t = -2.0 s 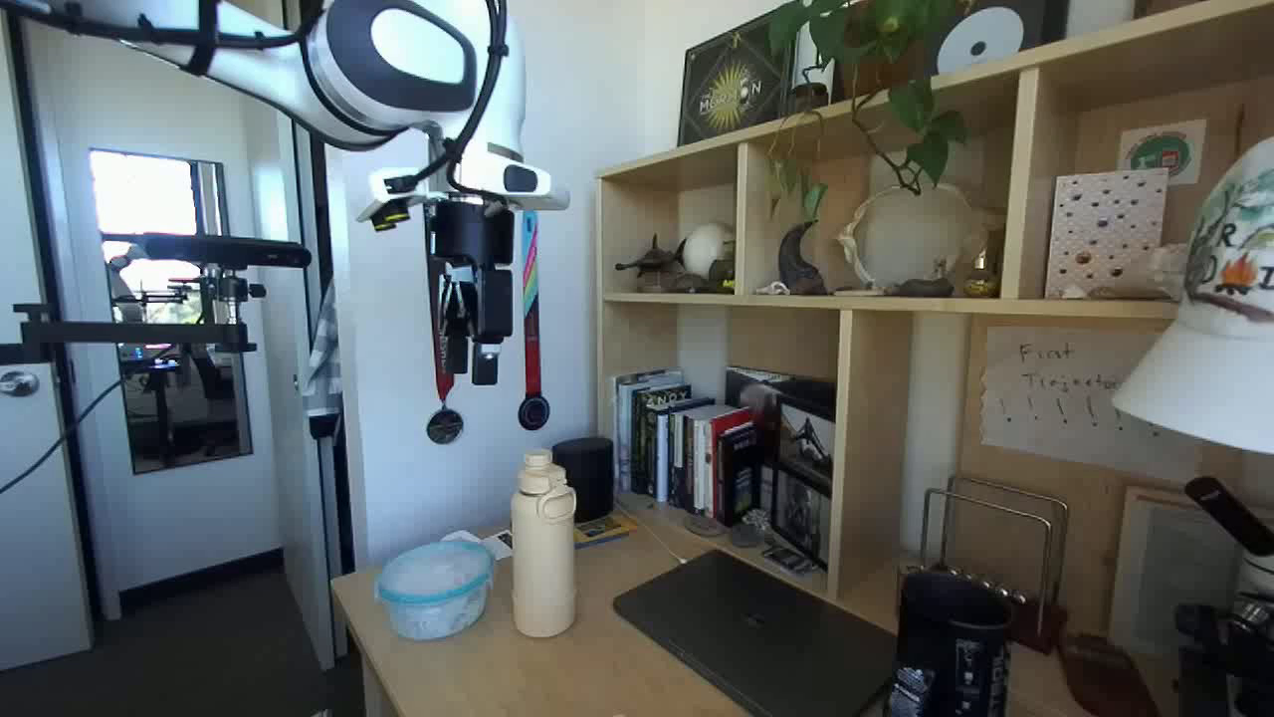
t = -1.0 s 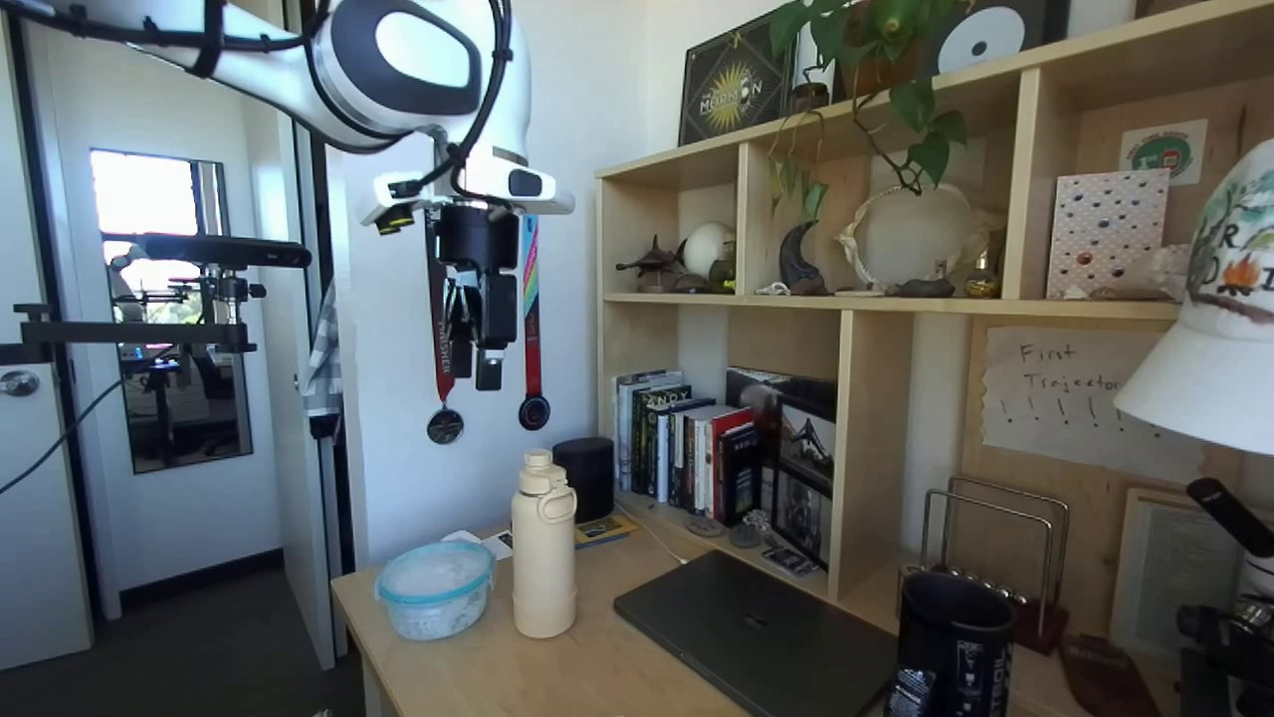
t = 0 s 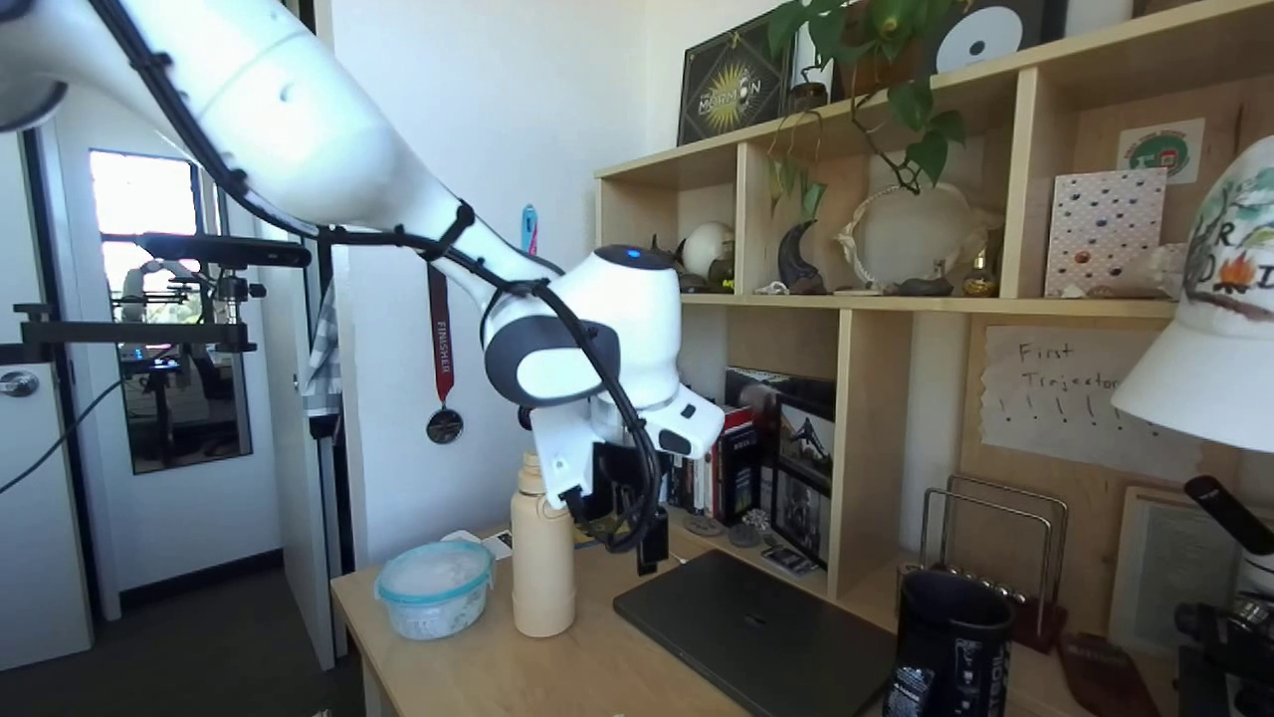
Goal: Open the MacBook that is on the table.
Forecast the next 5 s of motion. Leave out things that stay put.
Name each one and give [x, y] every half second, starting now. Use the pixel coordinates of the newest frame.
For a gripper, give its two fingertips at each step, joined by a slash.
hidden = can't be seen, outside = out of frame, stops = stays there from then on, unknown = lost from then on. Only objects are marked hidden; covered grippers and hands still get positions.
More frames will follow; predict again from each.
gripper: [648, 571]/[626, 517] [657, 642]/[643, 577] [667, 668]/[658, 600] [677, 664]/[665, 599] [685, 667]/[669, 604] [694, 682]/[678, 617] [696, 678]/[679, 614] [695, 667]/[677, 604] [695, 655]/[675, 594] [698, 632]/[674, 573] [710, 573]/[679, 522]

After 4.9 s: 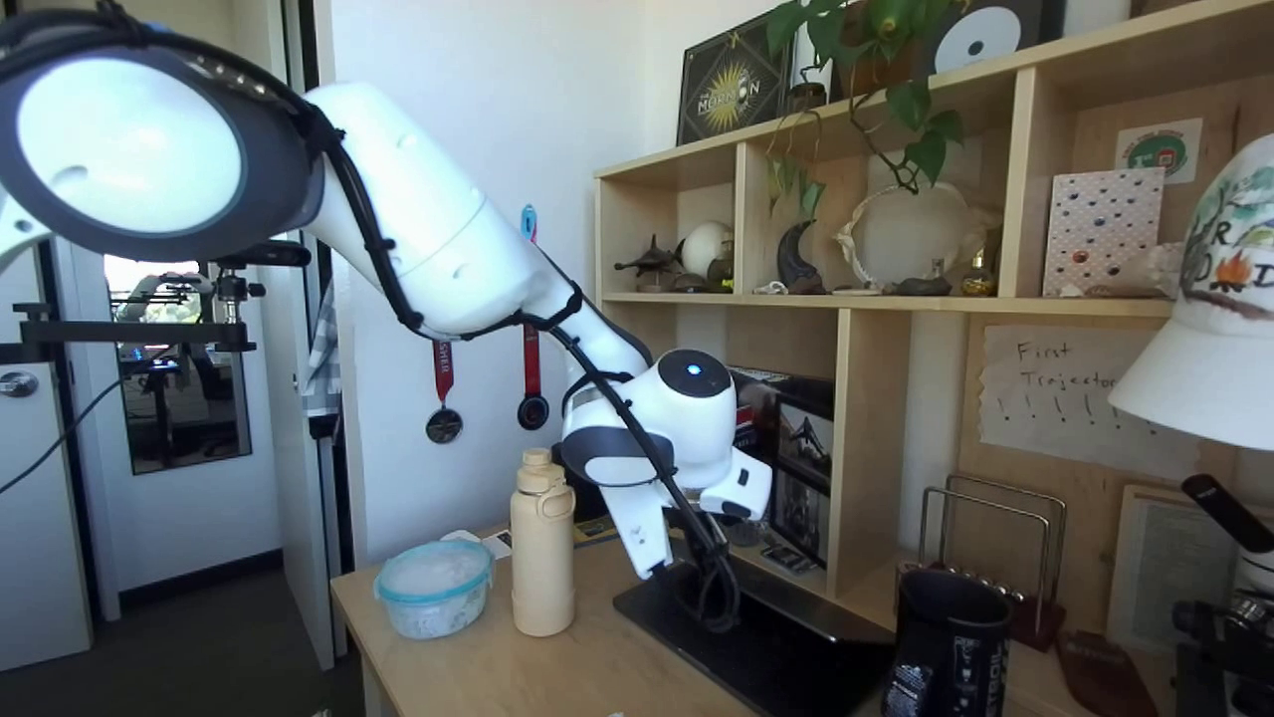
gripper: [707, 583]/[678, 531] [722, 523]/[684, 482] [725, 496]/[683, 464] [732, 458]/[686, 434] [743, 468]/[702, 443] [708, 479]/[677, 454] [690, 515]/[663, 487] [697, 551]/[669, 520] [713, 549]/[682, 519] [722, 535]/[690, 507] [732, 521]/[698, 496]

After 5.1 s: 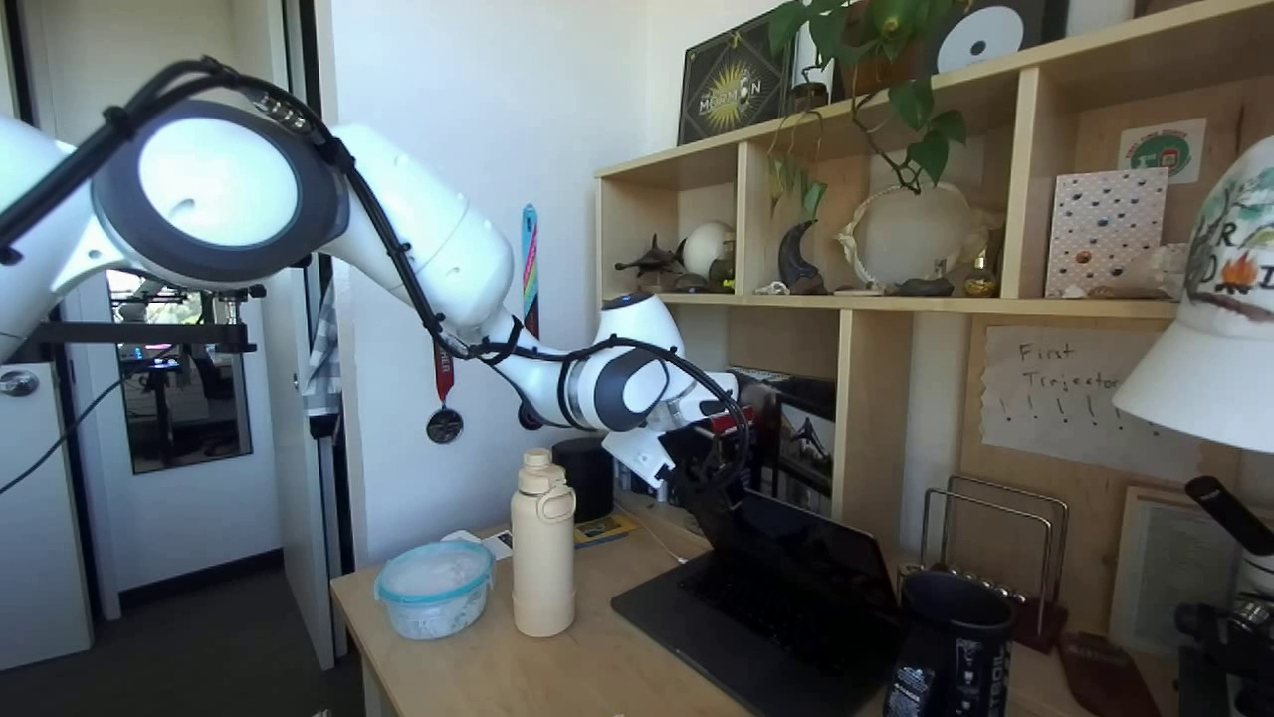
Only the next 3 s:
gripper: [736, 515]/[701, 492] [751, 496]/[714, 476] [760, 479]/[722, 461] [761, 465]/[723, 448] [755, 437]/[718, 422] [735, 370]/[703, 364] [672, 336]/[649, 337]

